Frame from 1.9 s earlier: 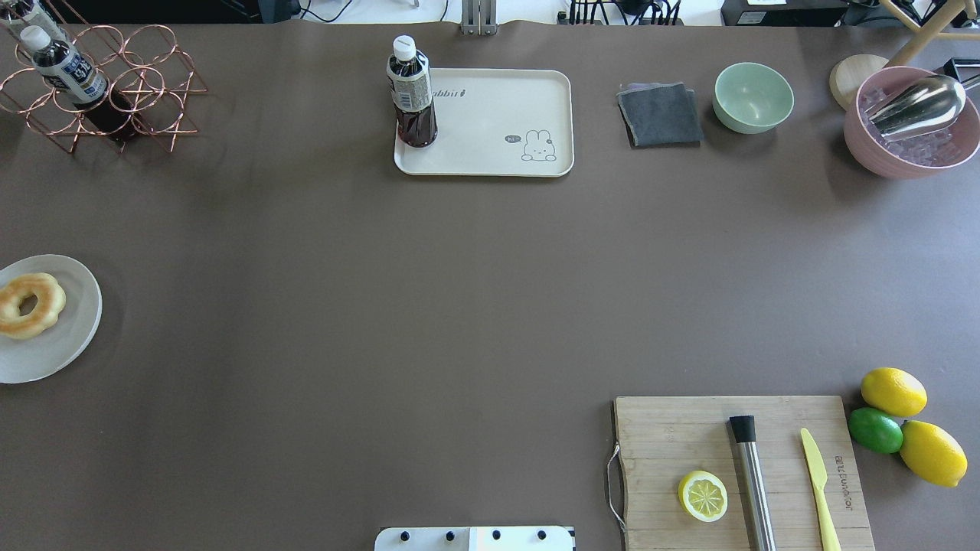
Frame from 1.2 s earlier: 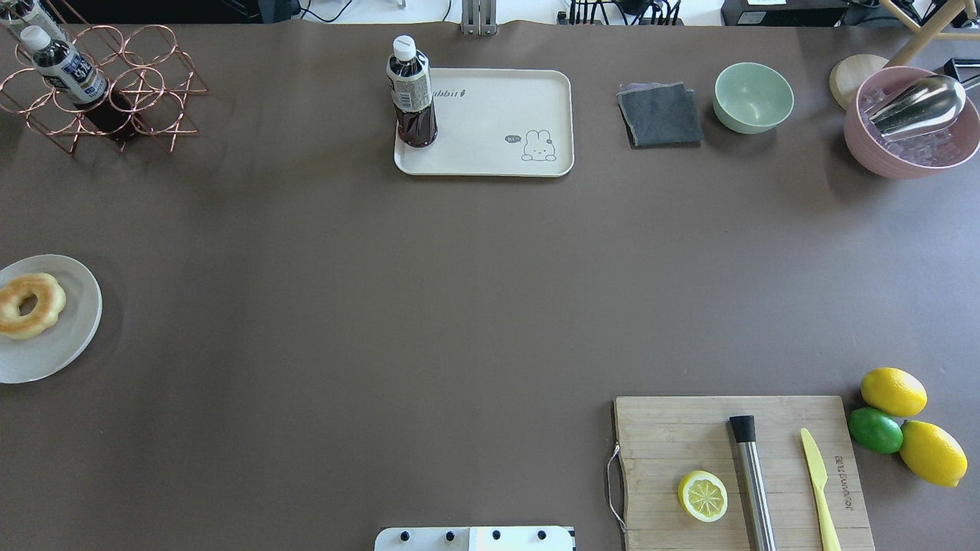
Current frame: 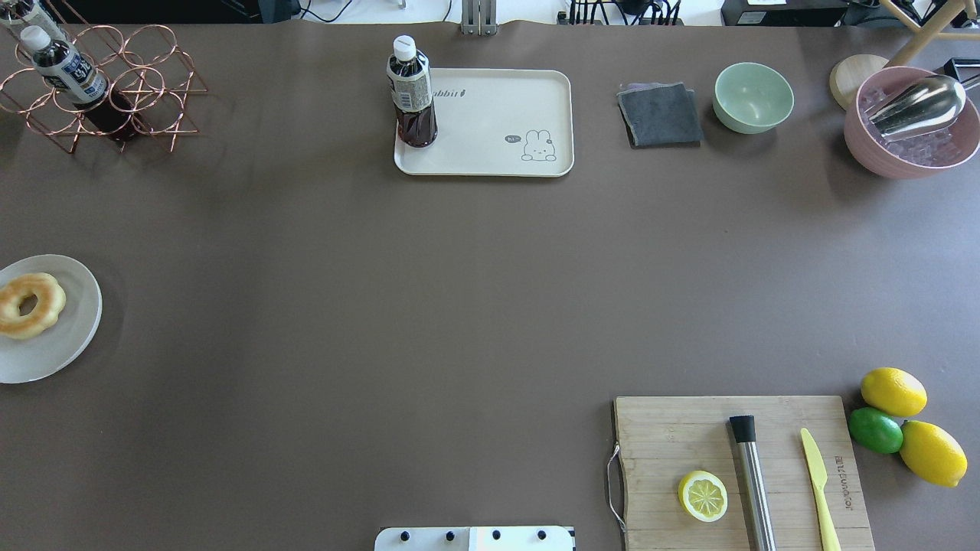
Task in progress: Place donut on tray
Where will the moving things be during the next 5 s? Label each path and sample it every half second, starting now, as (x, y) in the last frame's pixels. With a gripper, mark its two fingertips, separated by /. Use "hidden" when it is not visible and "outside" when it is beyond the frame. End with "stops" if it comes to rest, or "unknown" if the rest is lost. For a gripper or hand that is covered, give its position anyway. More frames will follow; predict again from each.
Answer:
round white plate: (28, 318) (28, 318) (28, 318) (28, 318) (28, 318) (28, 318) (27, 321) (31, 330) (78, 290) (123, 259) (175, 256)
golden ring donut: (26, 305) (26, 305) (26, 305) (26, 305) (26, 305) (26, 305) (27, 307) (38, 318) (82, 278) (124, 247) (174, 244)
left gripper: outside outside outside outside outside outside outside outside outside (63, 251)/(63, 256) (112, 248)/(113, 253)

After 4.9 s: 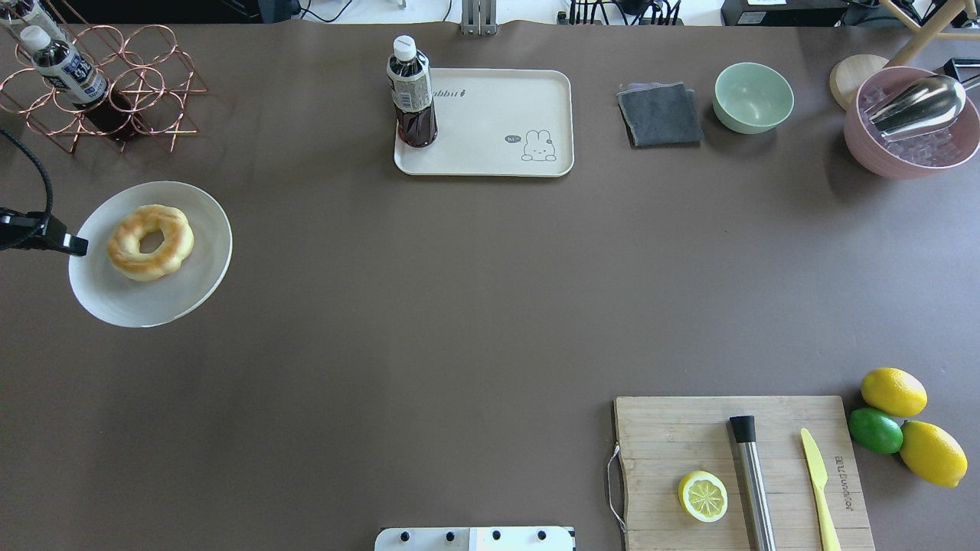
round white plate: (150, 254) (295, 267) (440, 281) (538, 289) (542, 288) (541, 286) (539, 278) (536, 270) (539, 223) (533, 161) (516, 130)
golden ring donut: (150, 242) (288, 255) (427, 268) (520, 277) (525, 275) (524, 273) (520, 262) (516, 251) (524, 203) (525, 142) (511, 113)
left gripper: (86, 246)/(87, 251) (236, 256)/(237, 261) (386, 266)/(386, 272) (487, 272)/(486, 278) (492, 271)/(490, 277) (487, 268)/(486, 275) (468, 252)/(467, 265) (449, 236)/(448, 255) (388, 225)/(389, 245) (325, 215)/(329, 234) (302, 209)/(307, 227)
right gripper: outside outside outside (584, 232)/(589, 253) (581, 254)/(586, 270) (586, 252)/(590, 260) (586, 249)/(590, 257) (586, 246)/(590, 254) (587, 205)/(590, 212) (573, 146)/(574, 152) (551, 116)/(552, 122)

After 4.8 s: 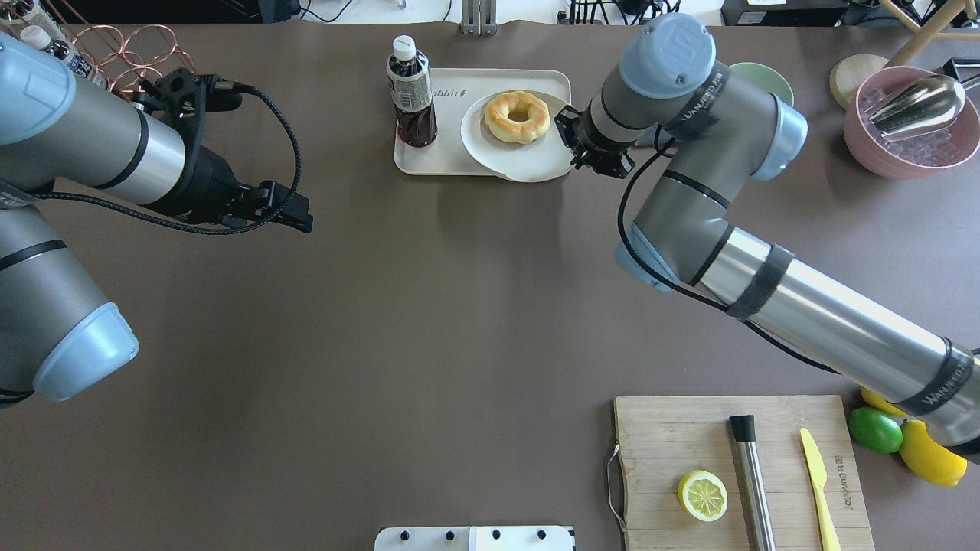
round white plate: (521, 133) (510, 126) (500, 118) (493, 113) stops
golden ring donut: (516, 116) (505, 109) (494, 101) (487, 96) stops
left gripper: (306, 210)/(311, 228) (298, 208)/(302, 226) (289, 206)/(294, 225) (283, 205)/(288, 223) outside outside outside outside outside outside outside
right gripper: (556, 119)/(557, 126) (544, 112)/(546, 119) (532, 106)/(534, 112) (605, 111)/(608, 121) (836, 139)/(839, 159) outside outside outside outside outside outside

